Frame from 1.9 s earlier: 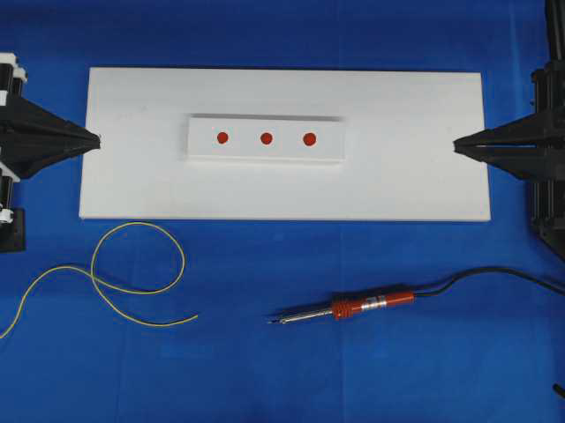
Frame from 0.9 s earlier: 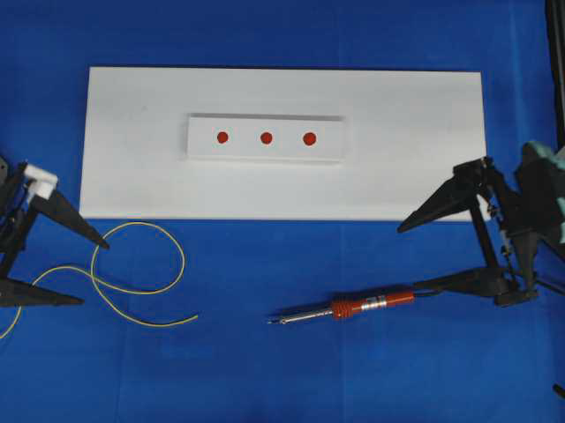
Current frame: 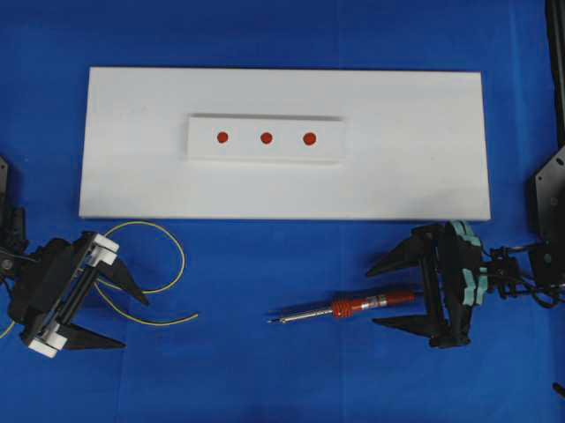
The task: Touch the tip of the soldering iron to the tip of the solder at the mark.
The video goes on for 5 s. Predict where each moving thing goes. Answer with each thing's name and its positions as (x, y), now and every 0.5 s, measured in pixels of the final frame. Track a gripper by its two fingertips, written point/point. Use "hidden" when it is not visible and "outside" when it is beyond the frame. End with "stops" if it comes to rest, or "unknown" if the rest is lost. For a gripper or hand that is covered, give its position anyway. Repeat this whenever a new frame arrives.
red-handled soldering iron: (351, 308) (351, 308) (346, 296) (358, 306) (368, 291) (365, 234) (364, 156) (368, 132) (368, 132) (368, 132) (362, 132)
yellow solder wire: (109, 283) (109, 283) (110, 283) (109, 286) (106, 285) (112, 259) (117, 227) (117, 219) (112, 219) stops
robot's left gripper: (145, 303)/(115, 351) (145, 318)/(128, 346) (137, 326)/(134, 330) (140, 329)/(138, 334) (131, 322)/(129, 328) (174, 242)/(174, 247) (195, 159)/(196, 164) (203, 142)/(203, 147) (189, 146)/(190, 151) (185, 151)/(185, 156) (186, 154)/(187, 159)
robot's right gripper: (379, 326)/(374, 272) (369, 323)/(367, 282) (362, 306)/(362, 299) (373, 312)/(372, 304) (386, 297)/(384, 289) (381, 240)/(381, 233) (378, 162)/(379, 155) (381, 142)/(382, 135) stops

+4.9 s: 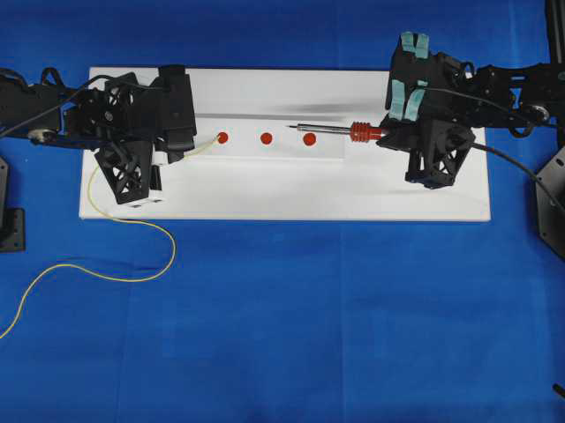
red-handled soldering iron: (368, 132) (339, 134) (315, 135) (309, 136) (303, 136) (301, 137) (301, 137) (301, 137) (302, 136) (306, 136) (310, 135)
robot's left gripper: (186, 154)/(187, 159) (186, 155)/(187, 160) (186, 156)/(187, 161) (186, 156)/(187, 161) (187, 156)/(187, 161) (186, 156)/(187, 161) (186, 156)/(186, 161) (186, 156)/(186, 161) (186, 156)/(186, 161) (178, 153)/(178, 158) (168, 155)/(168, 160)
robot's right gripper: (381, 142)/(382, 135) (365, 139)/(367, 132) (322, 141)/(324, 134) (315, 143)/(316, 136) stops

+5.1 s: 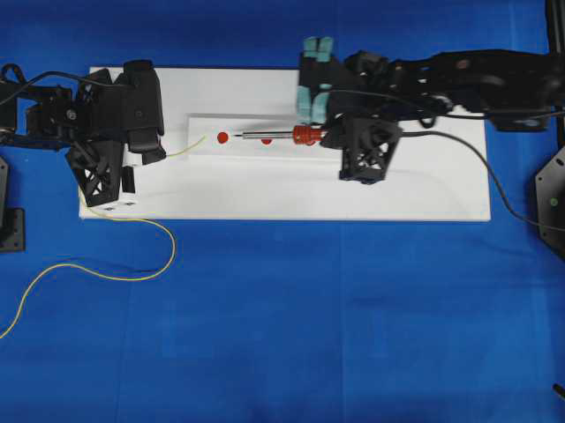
red-handled soldering iron: (311, 135) (351, 139) (350, 138) (353, 139) (352, 138) (351, 140) (346, 142) stops
yellow solder wire: (102, 219) (103, 219) (112, 220) (127, 223) (131, 223) stops
robot's left gripper: (168, 155)/(168, 160) (169, 155)/(169, 160) (196, 156)/(197, 161) (231, 160)/(232, 165) (235, 157)/(236, 162) stops
robot's right gripper: (322, 142)/(324, 135) (364, 148)/(366, 141) (364, 147)/(365, 140) (367, 148)/(368, 141) (365, 147)/(366, 140) (365, 148)/(366, 141) (358, 150)/(360, 144) stops

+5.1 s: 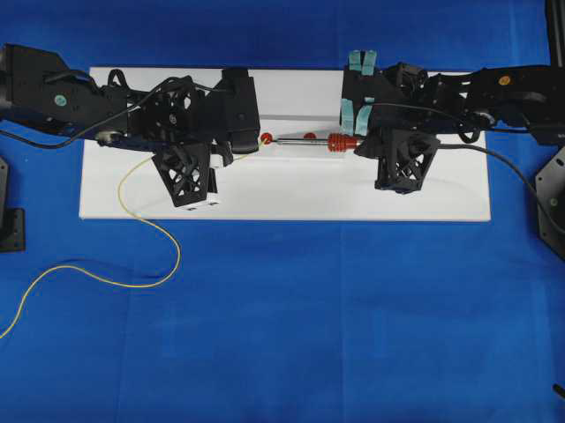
red-handled soldering iron: (344, 142) (344, 142) (344, 142) (344, 142) (368, 141) (396, 140) (396, 140) (396, 141) (396, 141) (395, 144) (390, 145)
yellow solder wire: (132, 224) (132, 224) (131, 223) (125, 222) (124, 222) (128, 222) (136, 221) (143, 221) (150, 221) stops
robot's left gripper: (237, 159)/(238, 163) (236, 159)/(237, 164) (236, 156)/(236, 161) (211, 154)/(212, 159) (213, 153)/(214, 158) (216, 152)/(216, 158) (261, 151)/(262, 156) (283, 158)/(283, 163) stops
robot's right gripper: (358, 151)/(359, 144) (358, 151)/(359, 144) (358, 151)/(359, 144) (358, 151)/(359, 144) (385, 145)/(386, 138) (411, 150)/(412, 143) (411, 150)/(412, 143) (410, 150)/(412, 143) (410, 150)/(411, 144) (410, 152)/(411, 145) (403, 155)/(405, 148)

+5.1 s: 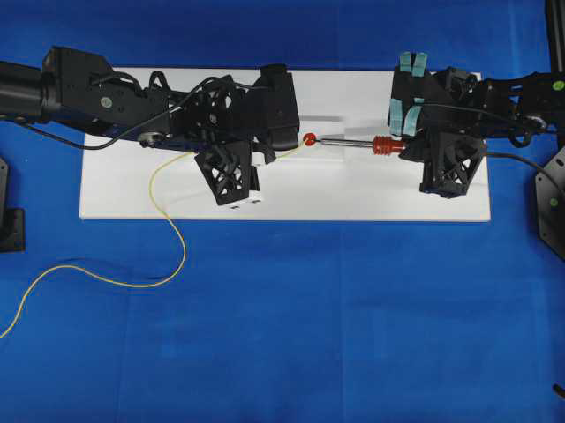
red-handled soldering iron: (389, 145) (388, 145) (388, 145) (388, 145) (389, 145) (389, 144) (390, 143) (394, 143) (412, 143) (406, 221) (386, 285)
yellow solder wire: (154, 221) (154, 221) (154, 221) (154, 221) (153, 221) (150, 221) (146, 221) (143, 223) (139, 229) (127, 267) (119, 291)
robot's left gripper: (281, 156)/(281, 161) (280, 156)/(281, 161) (280, 157)/(281, 162) (280, 158)/(281, 163) (280, 158)/(281, 163) (279, 158)/(280, 163) (254, 151)/(255, 156) (248, 152)/(248, 157) (239, 156)/(240, 161) (206, 254)/(204, 259) (178, 333)/(175, 339)
robot's right gripper: (403, 155)/(405, 148) (403, 155)/(404, 148) (402, 155)/(403, 148) (402, 155)/(404, 148) (403, 155)/(404, 149) (403, 155)/(404, 149) (403, 155)/(404, 149) (409, 148)/(411, 141) (436, 146)/(438, 138) (421, 233)/(420, 225) (394, 314)/(393, 306)

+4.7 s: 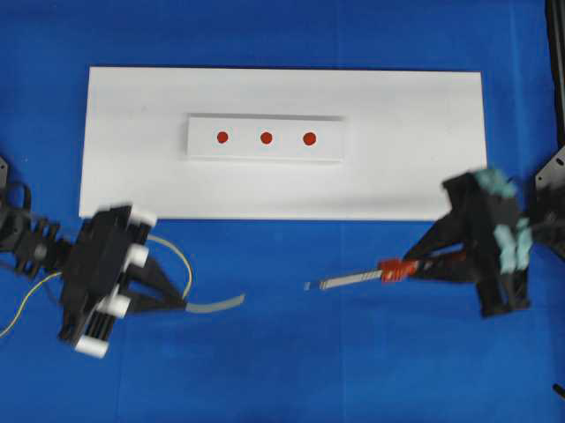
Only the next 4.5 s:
red-handled soldering iron: (399, 270) (379, 294) (361, 315) stops
robot's left gripper: (185, 302)/(183, 308) (179, 331)/(177, 336) (189, 320)/(175, 351) (184, 294)/(161, 347) (157, 192)/(142, 250) (83, 151)/(71, 212) (72, 161)/(61, 217) stops
robot's right gripper: (415, 274)/(413, 266) (382, 318)/(380, 310) (374, 324)/(372, 309) (383, 336)/(371, 282) (424, 220)/(418, 159) (483, 188)/(482, 128) (468, 197)/(468, 145) (464, 211)/(461, 162) stops

